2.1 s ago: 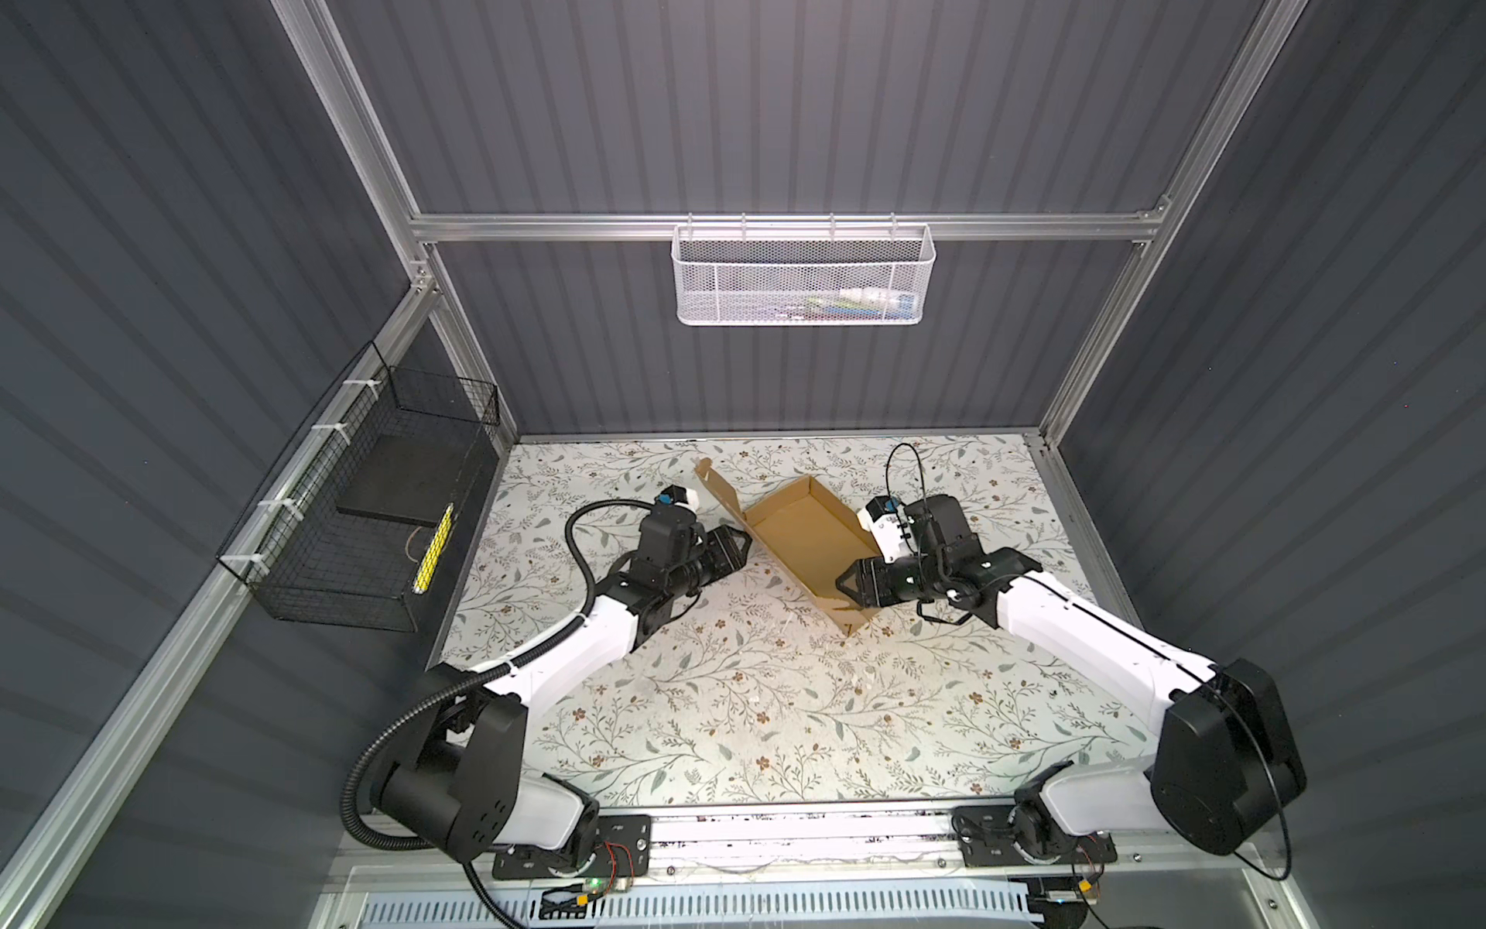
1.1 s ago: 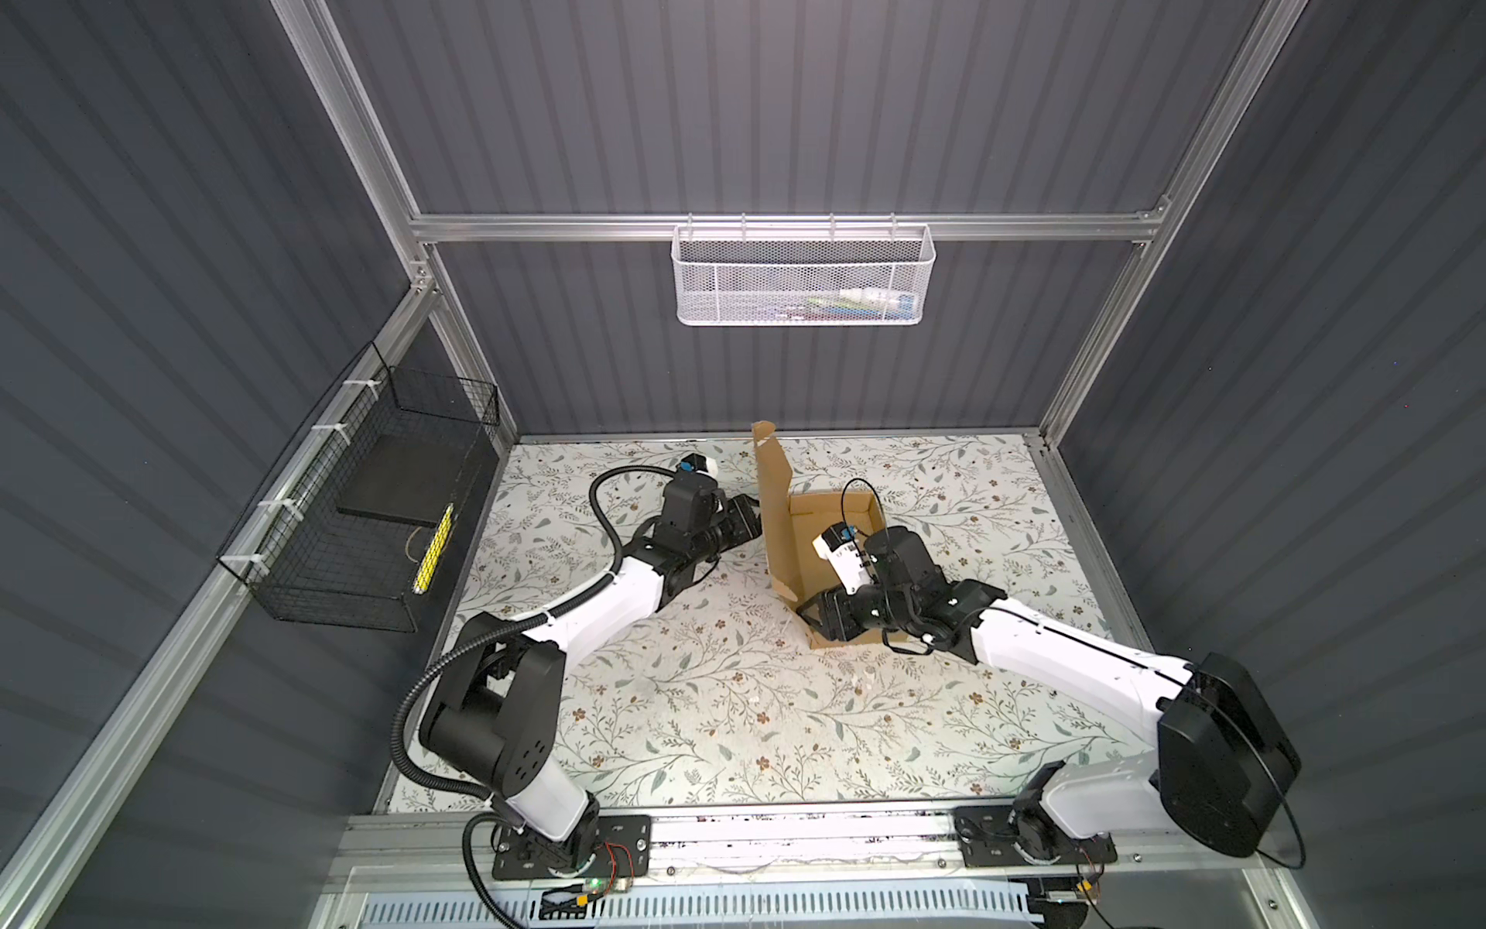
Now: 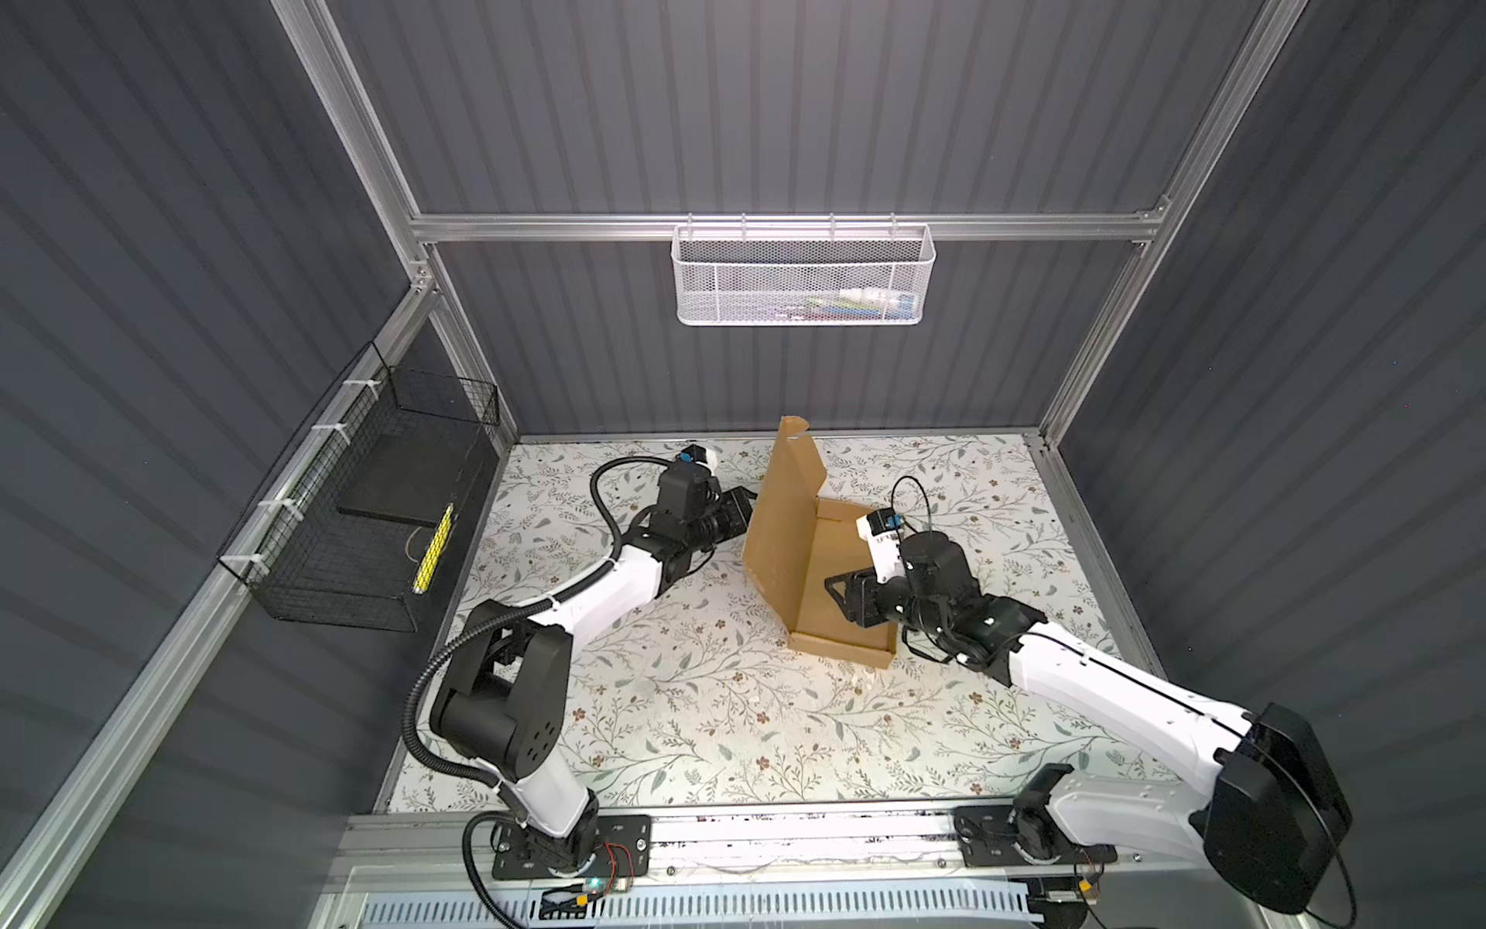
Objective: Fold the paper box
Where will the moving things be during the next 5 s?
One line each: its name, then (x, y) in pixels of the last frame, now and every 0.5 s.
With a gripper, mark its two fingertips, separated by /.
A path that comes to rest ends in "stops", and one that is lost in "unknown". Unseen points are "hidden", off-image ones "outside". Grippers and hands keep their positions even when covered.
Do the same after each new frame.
robot's left gripper: (742, 509)/(764, 500) (748, 506)/(769, 498) (765, 498)/(786, 492) (779, 493)/(798, 487) (797, 493)/(816, 488) (805, 493)/(823, 488) (765, 480)/(787, 476) (728, 498)/(752, 495) (687, 516)/(714, 513) (659, 563)/(688, 561) (682, 571)/(708, 572)
robot's right gripper: (825, 582)/(849, 576) (818, 600)/(840, 592) (788, 599)/(809, 591) (774, 592)/(794, 586) (762, 580)/(781, 576) (761, 567)/(781, 563) (777, 563)/(798, 559) (790, 567)/(812, 563) (803, 571)/(826, 568) stops

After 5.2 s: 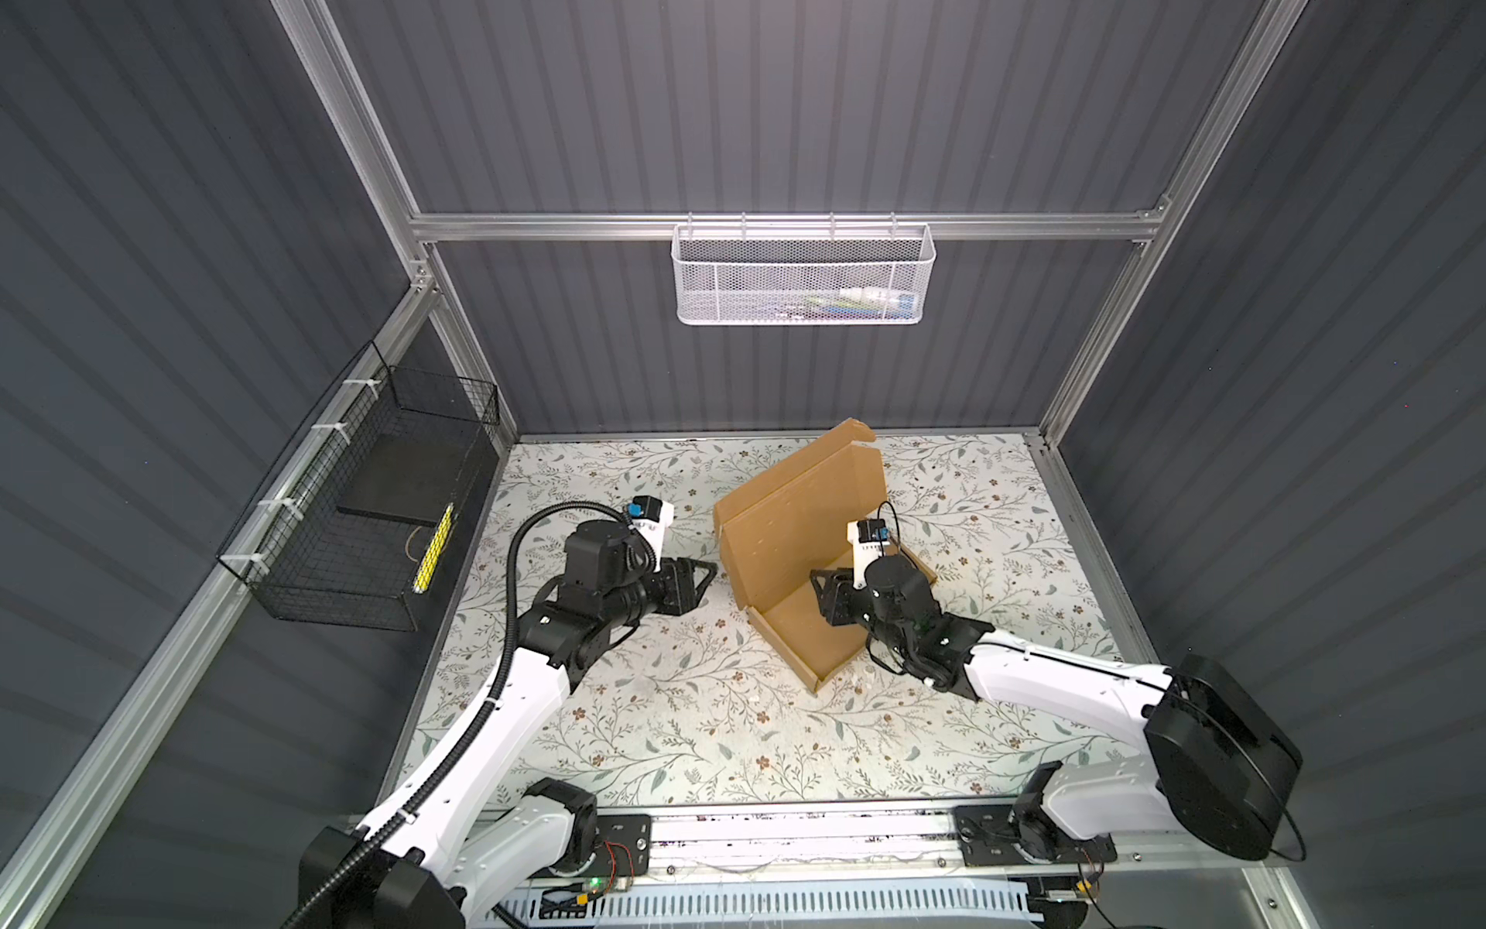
robot's left gripper: (692, 569)/(716, 570) (718, 574)/(742, 577) (722, 561)/(736, 563) (727, 553)/(728, 553) (726, 550)/(726, 550) (718, 547)/(718, 547) (721, 550)/(722, 550) (726, 552)/(726, 553) (726, 549)/(726, 550) (726, 541)/(727, 541) (725, 524)/(728, 525)
robot's right gripper: (811, 572)/(834, 569) (812, 571)/(835, 569) (819, 575)/(842, 572) (822, 575)/(845, 572) (875, 542)/(901, 542) (914, 506)/(947, 503) (909, 498)/(939, 491) (901, 489)/(929, 479) (899, 483)/(919, 475) stops

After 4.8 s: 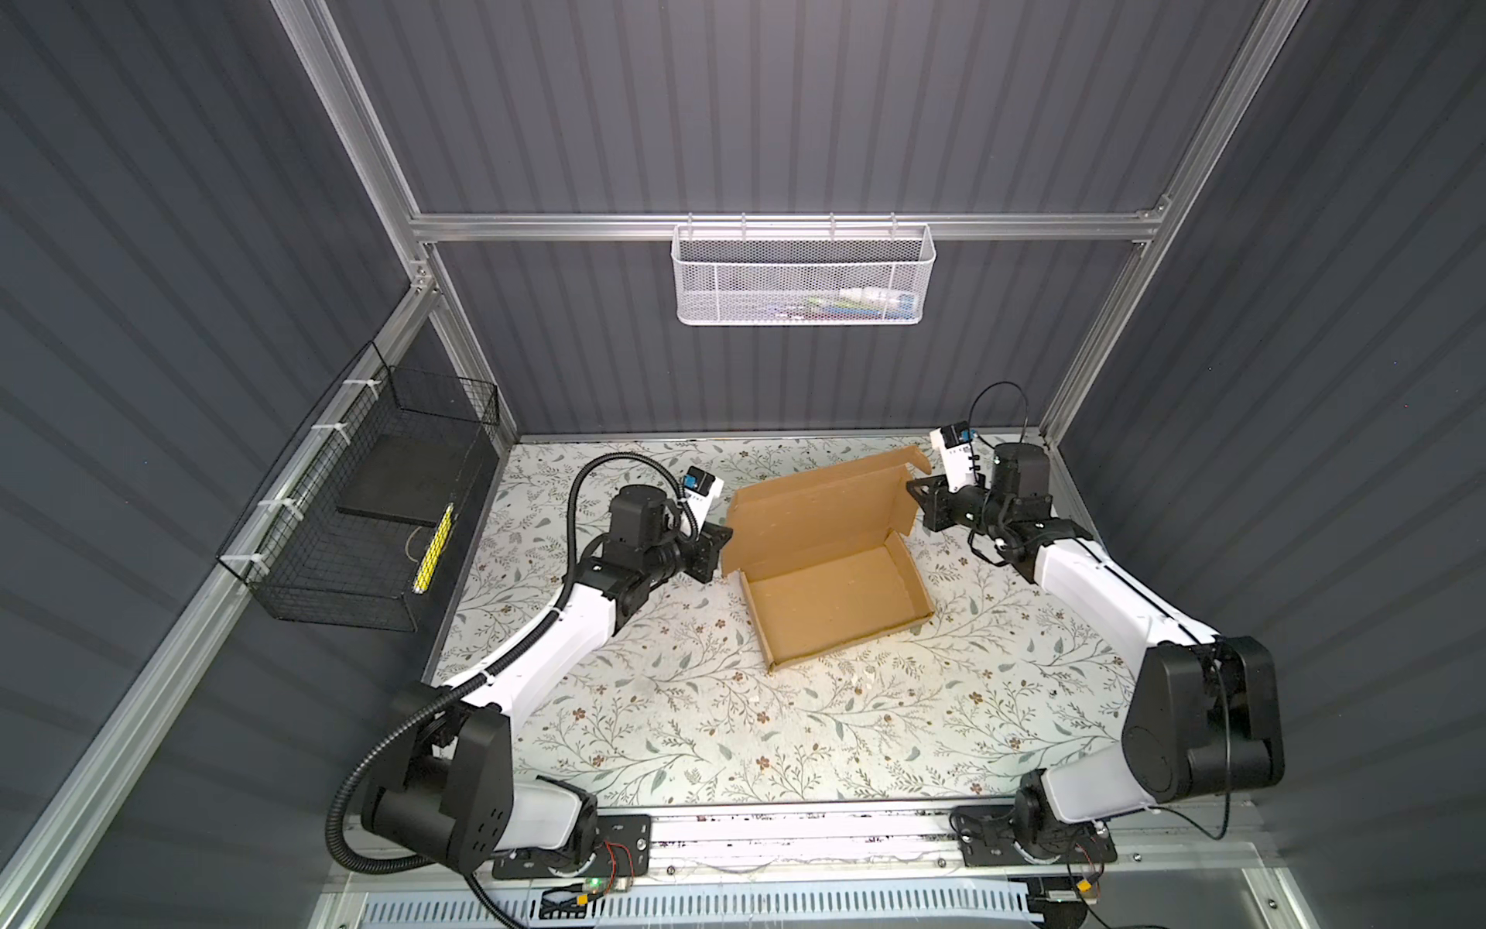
brown cardboard box: (827, 557) (824, 555) (825, 558) (826, 560) (825, 563) (819, 566) (815, 578) (813, 595) (813, 604) stops
robot's left gripper: (728, 532)/(729, 532) (720, 517)/(731, 522) (723, 515)/(729, 518) (730, 517)/(736, 520) (735, 516)/(736, 516) (735, 514)/(736, 514) (736, 534)/(737, 534) (734, 555)/(734, 555) (729, 572)/(729, 572) stops
robot's right gripper: (908, 483)/(911, 483) (907, 493)/(908, 492) (909, 510)/(911, 509) (912, 512)/(914, 512) (912, 513)/(915, 513) (907, 523)/(910, 522) (903, 537)/(905, 536) (900, 566)/(902, 566) (898, 579)/(900, 579) (897, 591)/(902, 590) (896, 597)/(908, 595)

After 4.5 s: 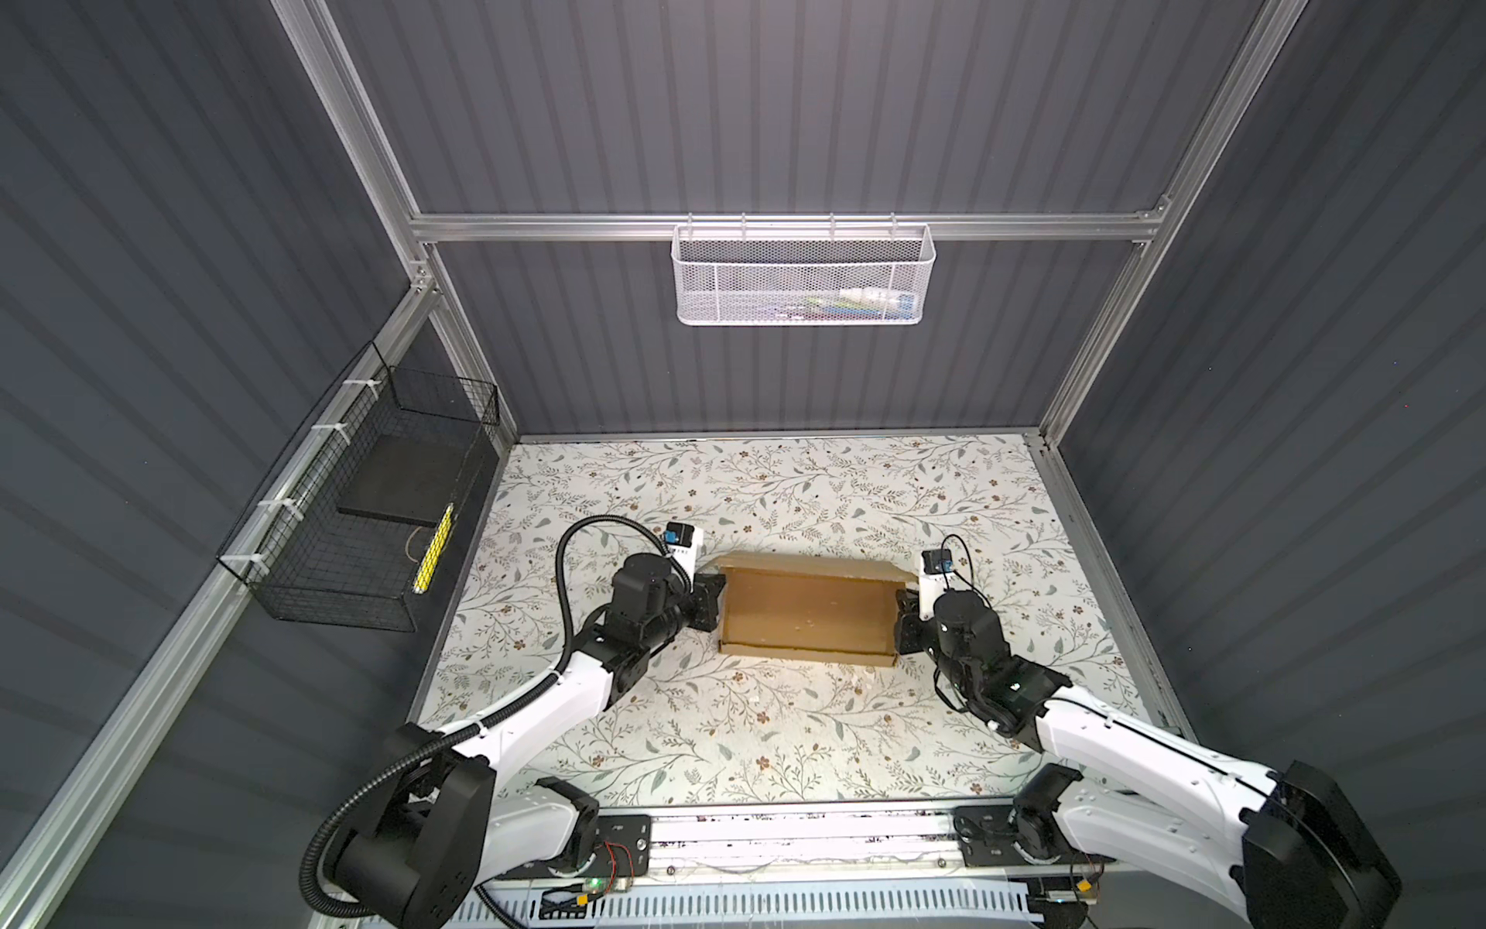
robot's left gripper: (724, 580)/(725, 580) (725, 582)/(725, 582) (724, 582)/(725, 582) (726, 582)/(727, 582) (727, 582)/(727, 582) (728, 582)/(729, 582) (729, 582)/(729, 582) (725, 589)/(729, 589) (716, 594)/(733, 597) (708, 604)/(728, 607) (692, 623)/(714, 625)
robot's right gripper: (897, 591)/(902, 590) (896, 597)/(908, 595) (901, 606)/(923, 603) (926, 603)/(949, 601) (918, 553)/(948, 547) (857, 519)/(887, 511) (840, 543)/(867, 537) (828, 561)/(851, 556) (826, 567)/(849, 563) (825, 574)/(847, 570) (824, 579)/(845, 575)

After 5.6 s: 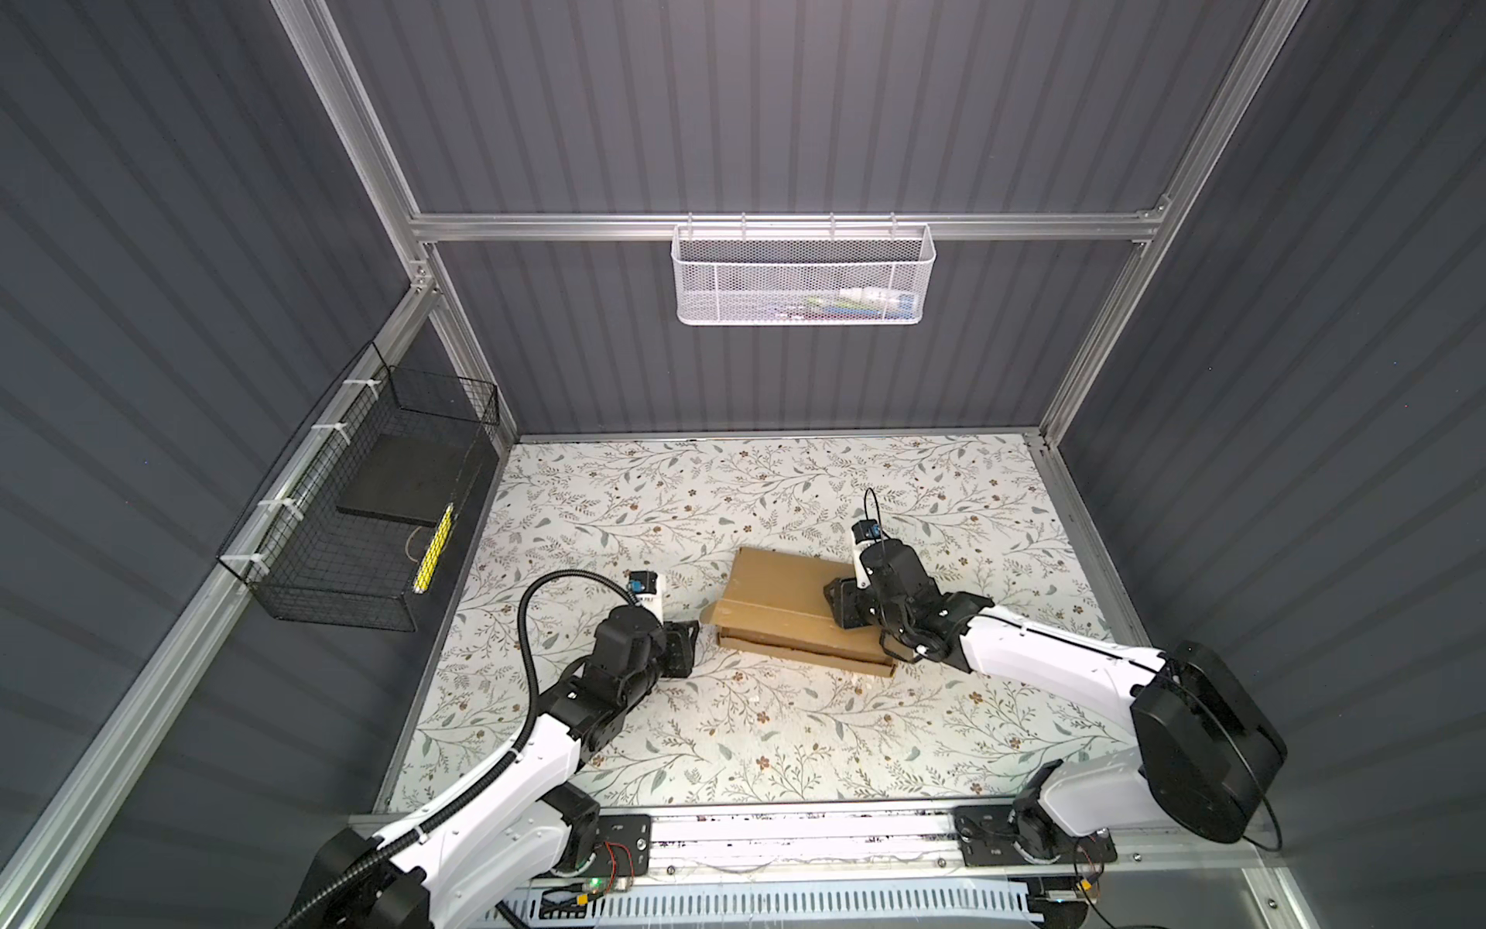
robot's left gripper: (674, 626)/(697, 626) (665, 615)/(691, 613) (669, 607)/(697, 607) (675, 601)/(704, 601) (675, 578)/(700, 579) (697, 576)/(719, 578) (702, 580)/(722, 582) (705, 583)/(724, 585) stops
robot's right gripper: (825, 588)/(846, 585) (827, 600)/(847, 597) (825, 604)/(846, 602) (827, 602)/(847, 600) (839, 590)/(864, 587) (864, 594)/(895, 594) (871, 608)/(902, 612) stops

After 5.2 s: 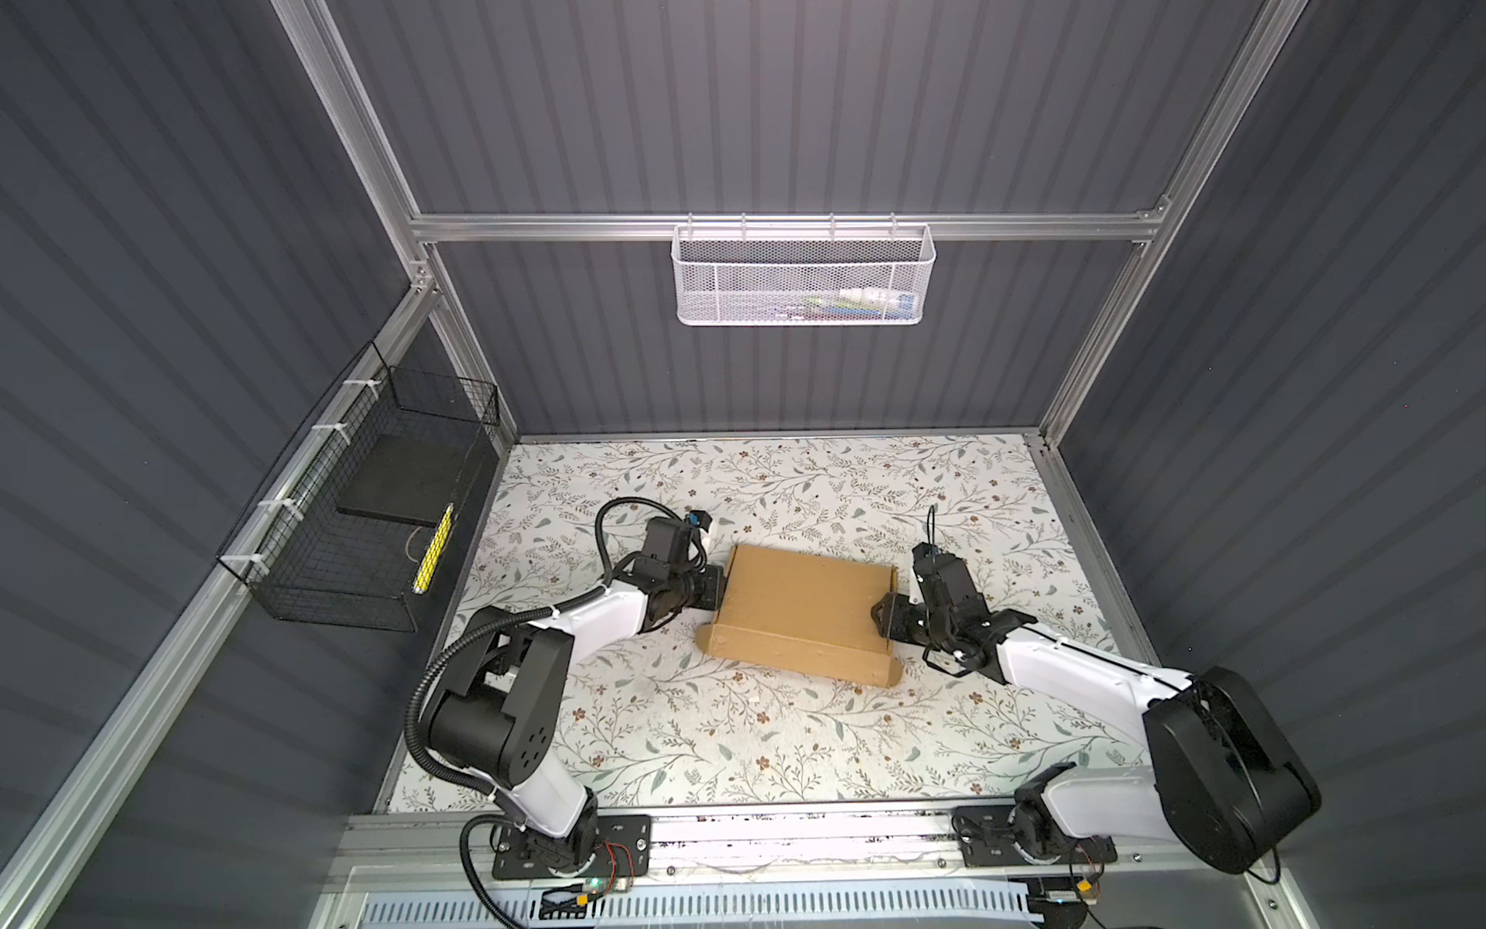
robot's right gripper: (873, 608)/(895, 612) (879, 590)/(908, 597) (880, 607)/(910, 620) (874, 606)/(901, 622) (869, 605)/(895, 622) (864, 602)/(889, 621) (857, 602)/(877, 621) (855, 592)/(874, 610) (854, 585)/(873, 603) (845, 582)/(864, 600) (843, 579)/(859, 595)

